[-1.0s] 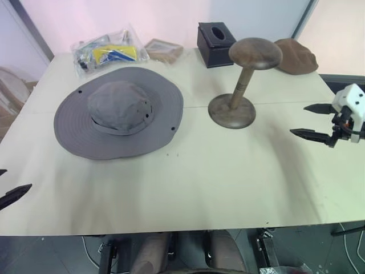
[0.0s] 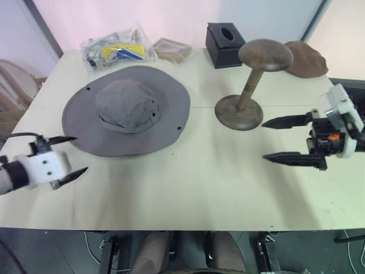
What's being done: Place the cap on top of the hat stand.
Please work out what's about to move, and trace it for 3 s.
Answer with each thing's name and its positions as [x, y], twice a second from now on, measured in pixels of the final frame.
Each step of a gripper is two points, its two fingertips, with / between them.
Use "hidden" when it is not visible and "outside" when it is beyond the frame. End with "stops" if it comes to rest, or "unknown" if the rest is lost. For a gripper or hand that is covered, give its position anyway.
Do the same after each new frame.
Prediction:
grey wide-brimmed hat: [127, 110] [129, 110] [154, 83] [221, 36] [265, 86] [267, 94] [266, 94]
left gripper: [77, 138]/[88, 167] [113, 130]/[127, 152] [133, 99]/[134, 103] [176, 24]/[179, 28] [243, 77]/[241, 81] [226, 106]/[224, 110] [209, 86]/[211, 112]
right gripper: [261, 126]/[262, 156] [255, 120]/[254, 154] [281, 111]/[273, 141] [326, 99]/[309, 127] outside outside outside

